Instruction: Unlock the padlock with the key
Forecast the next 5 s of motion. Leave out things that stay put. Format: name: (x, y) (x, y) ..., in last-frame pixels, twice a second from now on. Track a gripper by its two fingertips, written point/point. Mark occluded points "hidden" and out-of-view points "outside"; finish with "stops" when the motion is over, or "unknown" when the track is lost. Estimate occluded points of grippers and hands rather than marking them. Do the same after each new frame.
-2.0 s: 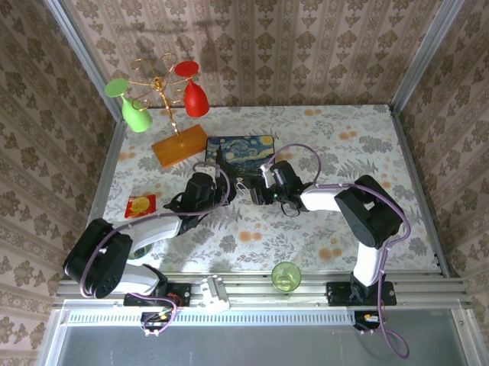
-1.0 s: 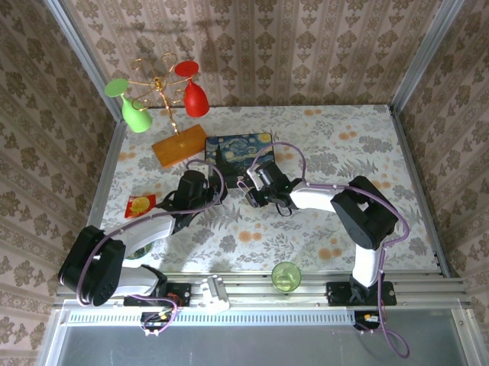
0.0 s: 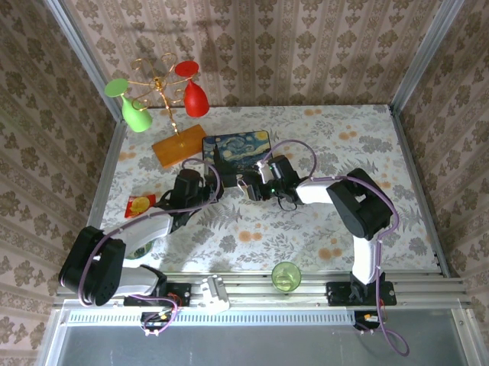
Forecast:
Starry Night patterned box: (238, 159) (238, 158) (238, 157) (246, 161) (248, 161) (245, 160) (243, 160) (241, 161) (240, 163) stops
brass padlock with key: (244, 190) (245, 189) (245, 188) (258, 190) (259, 188) (260, 184) (261, 180) (261, 179) (261, 183) (259, 185) (258, 186)
robot's left gripper: (214, 185)/(221, 185) (214, 187)/(221, 186) (215, 170)/(224, 170) (229, 155)/(238, 157) (231, 165)/(238, 167) (231, 166)/(236, 168) (232, 168)/(238, 170) (234, 169)/(239, 171) (238, 149)/(247, 152) (255, 161)/(261, 163) (254, 162)/(258, 164)
robot's right gripper: (249, 191)/(257, 188) (250, 190)/(255, 188) (249, 191)/(254, 190) (263, 194)/(269, 194) (263, 193)/(269, 194) (263, 191)/(269, 192) (260, 185)/(264, 188) (261, 179)/(265, 182) (259, 192)/(264, 194) (260, 192)/(264, 194) (259, 185)/(263, 188)

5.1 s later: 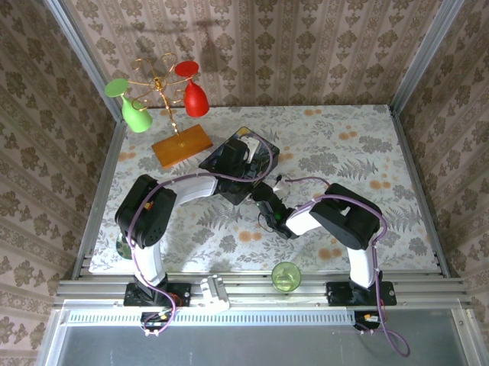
brass padlock with key: (258, 187) (260, 185) (262, 183) (263, 182) (263, 182) (263, 183) (263, 183) (264, 183) (266, 181) (273, 175) (285, 169)
robot's right gripper: (261, 183)/(263, 184) (273, 178)/(273, 178) (279, 175)/(280, 176) (273, 170)/(276, 172) (273, 176)/(277, 179) (268, 174)/(272, 177) (266, 175)/(270, 178) (263, 178)/(266, 180) (269, 174)/(269, 175) (273, 172)/(273, 172) (288, 168)/(289, 169)

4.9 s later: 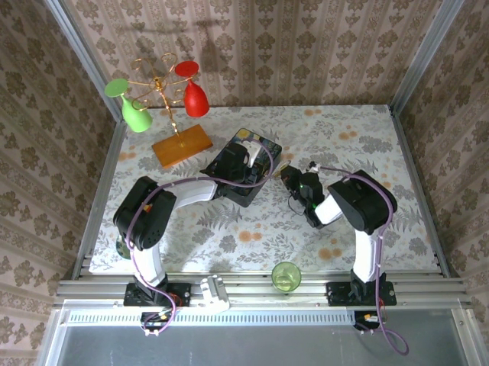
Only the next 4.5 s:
brass padlock with key: (280, 169) (297, 171) (305, 183) (313, 201) stops
robot's left gripper: (257, 166)/(261, 168) (250, 164)/(259, 169) (220, 178)/(236, 179) (212, 184)/(233, 178) (211, 164)/(231, 157) (210, 147)/(232, 143) (201, 146)/(225, 146) (172, 168)/(200, 168) (144, 170)/(171, 169) (144, 177)/(171, 175)
robot's right gripper: (284, 166)/(284, 167) (301, 172)/(302, 172) (310, 187)/(310, 187) (313, 200)/(313, 200) (315, 197)/(316, 197) (315, 197)/(316, 196) (313, 180)/(325, 179) (331, 169)/(359, 174) (338, 172)/(365, 175) (330, 174)/(356, 176)

